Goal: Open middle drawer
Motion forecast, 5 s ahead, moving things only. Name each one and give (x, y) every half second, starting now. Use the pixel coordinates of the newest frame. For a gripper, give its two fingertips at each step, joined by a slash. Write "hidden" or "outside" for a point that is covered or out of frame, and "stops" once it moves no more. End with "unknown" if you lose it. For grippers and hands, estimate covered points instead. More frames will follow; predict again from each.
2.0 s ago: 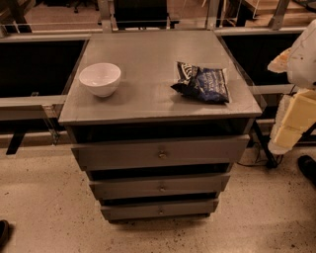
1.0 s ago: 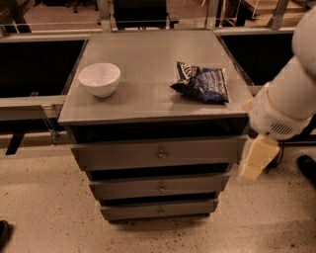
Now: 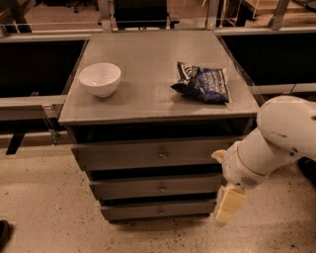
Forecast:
robot gripper: (213, 156)/(219, 224) (207, 167)/(211, 231) (197, 177)/(199, 240) (194, 165)/(195, 228) (189, 167)/(190, 228) (176, 180)/(180, 236) (171, 184)/(176, 239) (169, 179)/(176, 232) (168, 175)/(177, 226) (167, 172)/(179, 221) (167, 170)/(184, 216)

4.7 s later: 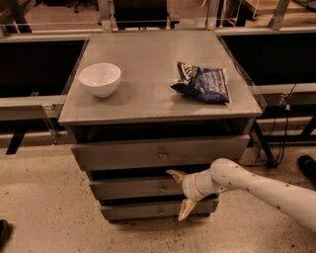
robot gripper: (167, 171)/(180, 219) (167, 169)/(186, 215) (169, 170)/(191, 214) (167, 172)/(191, 214) (171, 170)/(192, 214) (177, 167)/(192, 212) (178, 167)/(192, 211) (179, 168)/(192, 210) (179, 170)/(188, 203) (179, 172)/(184, 196) (179, 174)/(183, 192)

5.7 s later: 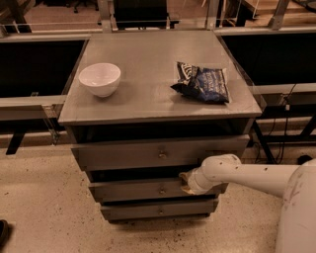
robot gripper: (179, 175)/(182, 188) (179, 175)/(187, 205) (179, 172)/(191, 212) (178, 172)/(190, 212) (180, 175)/(185, 204) (180, 181)/(183, 198) (181, 183)/(186, 204) (180, 180)/(192, 214) (178, 176)/(194, 220) (176, 177)/(190, 220) (177, 181)/(185, 214)

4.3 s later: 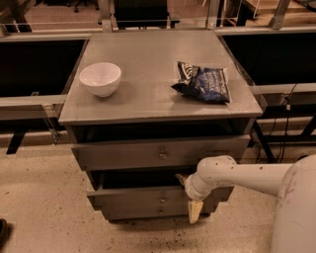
robot gripper: (176, 175)/(192, 222) (177, 180)/(187, 216) (177, 184)/(182, 210) (177, 184)/(180, 204) (177, 184)/(180, 204) (177, 184)/(180, 203) (177, 184)/(183, 211) (177, 183)/(187, 221) (175, 183)/(189, 226) (172, 183)/(180, 214) (172, 183)/(177, 207)

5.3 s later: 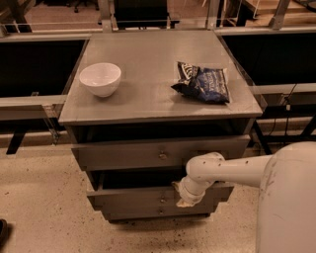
robot gripper: (172, 183)/(177, 205) (172, 184)/(176, 204) (172, 184)/(176, 203) (172, 184)/(176, 203) (172, 184)/(176, 202) (172, 184)/(177, 205) (172, 184)/(181, 213) (174, 183)/(182, 214) (176, 182)/(183, 215) (177, 181)/(183, 213) (177, 182)/(181, 207)

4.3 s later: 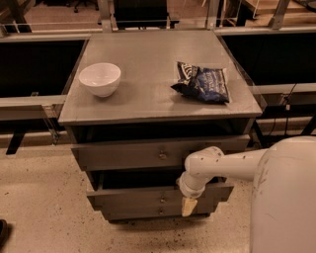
robot gripper: (177, 181)/(184, 215) (177, 182)/(182, 209) (177, 182)/(180, 203) (177, 182)/(178, 199) (177, 182)/(178, 199) (177, 182)/(178, 199) (177, 182)/(178, 199) (177, 182)/(178, 199) (177, 182)/(178, 200) (177, 182)/(180, 206) (177, 182)/(181, 210)

